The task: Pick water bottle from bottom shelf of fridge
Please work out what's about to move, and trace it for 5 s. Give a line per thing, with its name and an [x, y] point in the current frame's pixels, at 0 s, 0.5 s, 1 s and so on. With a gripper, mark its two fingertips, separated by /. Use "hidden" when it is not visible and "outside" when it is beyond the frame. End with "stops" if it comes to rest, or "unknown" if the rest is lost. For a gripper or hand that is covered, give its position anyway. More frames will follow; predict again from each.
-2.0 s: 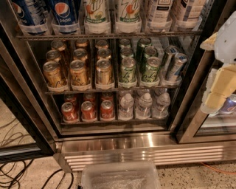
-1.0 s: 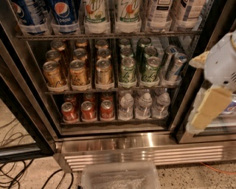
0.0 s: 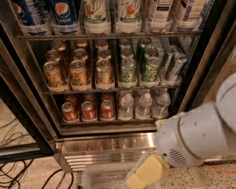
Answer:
robot gripper: [127, 188]/[156, 123] [108, 188]/[139, 147] [100, 188]/[133, 155] [99, 188]/[141, 153] [95, 176]/[145, 138] [102, 144]/[150, 110] [104, 133]/[153, 100] [103, 131]/[154, 102] [106, 127]/[158, 99] [109, 123]/[162, 97] [112, 123]/[160, 99]

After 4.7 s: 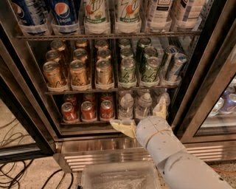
robot gripper: [110, 122]/[163, 97] [113, 123]/[159, 101] [115, 124]/[155, 105] [120, 123]/[149, 110] [125, 123]/[151, 114] [126, 124]/[155, 117] [127, 122]/[152, 117] [128, 121]/[149, 117] [126, 120]/[150, 114] [125, 118]/[150, 111] [128, 116]/[151, 109]

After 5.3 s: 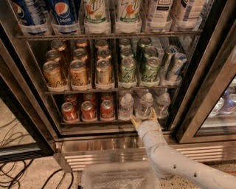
robot gripper: [131, 116]/[153, 109] [131, 118]/[158, 109] [126, 122]/[164, 108] [128, 121]/[158, 110] [130, 119]/[152, 112] [131, 117]/[152, 111] [132, 114]/[152, 111] [132, 111]/[153, 109] [131, 109]/[152, 107] [132, 106]/[153, 104] [133, 105]/[153, 104]

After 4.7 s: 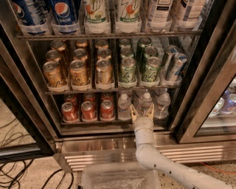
clear water bottle: [144, 105] [144, 105] [144, 106] [145, 106] [148, 107] [152, 107] [160, 107] [170, 107] [169, 107] [176, 106] [205, 103]
robot gripper: [132, 105]/[153, 103] [133, 105]/[153, 104] [135, 106]/[153, 105] [136, 106]/[154, 106] [138, 106]/[157, 106] [141, 106]/[162, 107] [147, 105]/[170, 107] [155, 104]/[179, 107] [154, 105]/[177, 107] [160, 104]/[183, 106] [188, 98]/[209, 102]

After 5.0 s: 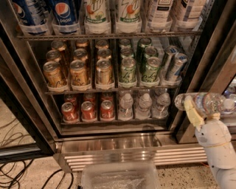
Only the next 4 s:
clear water bottle: [205, 103] [206, 102] [192, 106] [173, 112] [161, 117] [148, 123] [143, 126] [140, 131] [137, 142]
robot gripper: [188, 98]/[209, 102] [189, 96]/[210, 101] [176, 102]/[197, 105] [159, 111]/[178, 110] [148, 122]/[164, 114] [136, 132]/[151, 118] [132, 137]/[145, 119] [130, 144]/[142, 123] [129, 161]/[136, 132]

